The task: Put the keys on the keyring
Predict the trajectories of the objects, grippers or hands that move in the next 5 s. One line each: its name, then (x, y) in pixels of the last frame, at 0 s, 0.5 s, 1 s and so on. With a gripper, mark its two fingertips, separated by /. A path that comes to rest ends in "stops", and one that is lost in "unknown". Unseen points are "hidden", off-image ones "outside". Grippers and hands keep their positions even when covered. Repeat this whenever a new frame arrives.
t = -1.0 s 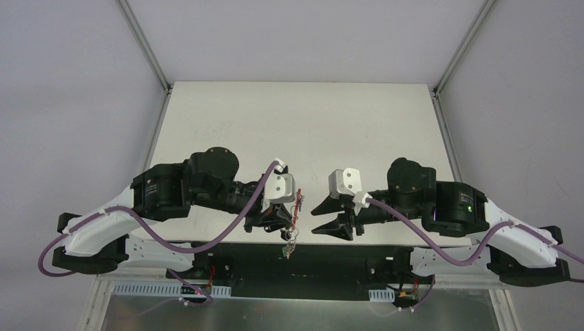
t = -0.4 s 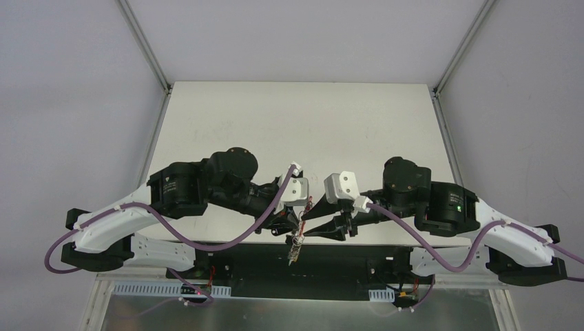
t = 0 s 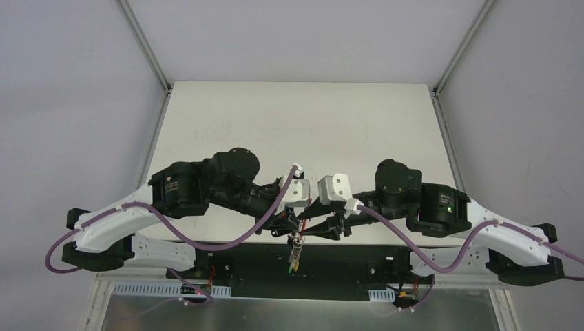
red-handled keyring with tagged keys: (299, 232) (295, 236) (295, 232) (296, 232) (300, 227) (300, 225) (301, 218) (306, 209) (305, 205) (304, 196) (297, 187)
robot's left gripper: (300, 227)/(300, 227) (298, 227)/(298, 227) (297, 224)/(297, 224) (295, 216)/(294, 221) (297, 213)/(297, 217) (298, 210)/(298, 211) (297, 211)/(297, 211) (300, 209)/(300, 209) (294, 198)/(295, 206) (282, 179)/(291, 216) (287, 171)/(304, 202)
robot's right gripper: (298, 232)/(297, 220) (297, 226)/(296, 222) (296, 219)/(296, 219) (297, 216)/(297, 216) (303, 212)/(303, 212) (303, 210)/(303, 210) (299, 207)/(299, 207) (297, 202)/(297, 202) (301, 198)/(301, 198) (302, 186)/(302, 186) (291, 179)/(291, 179)

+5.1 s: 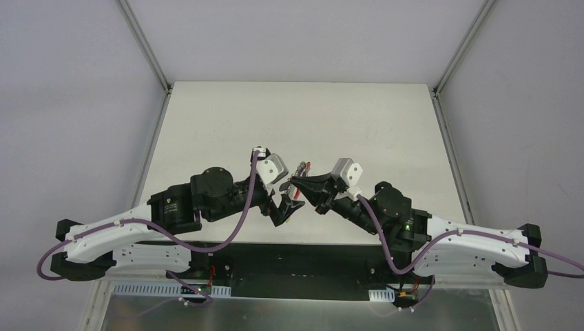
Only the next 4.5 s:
red-handled keyring with tagged keys: (296, 186) (296, 189) (296, 188) (294, 185) (289, 175) (297, 175) (309, 183) (318, 191) stops
robot's left gripper: (287, 170)/(304, 201) (289, 173)/(305, 201) (301, 186)/(301, 187) (293, 175)/(293, 176) (290, 173)/(291, 174) (303, 178)/(304, 178) (307, 177)/(313, 179) (293, 162)/(313, 170) (269, 150)/(293, 159) (250, 152)/(275, 162)
robot's right gripper: (291, 179)/(291, 179) (290, 180)/(290, 180) (292, 183)/(292, 183) (316, 181)/(325, 169) (327, 192)/(347, 181) (328, 205)/(349, 199) (330, 207)/(352, 202) (326, 206)/(352, 200) (328, 185)/(358, 182) (348, 164)/(381, 166)

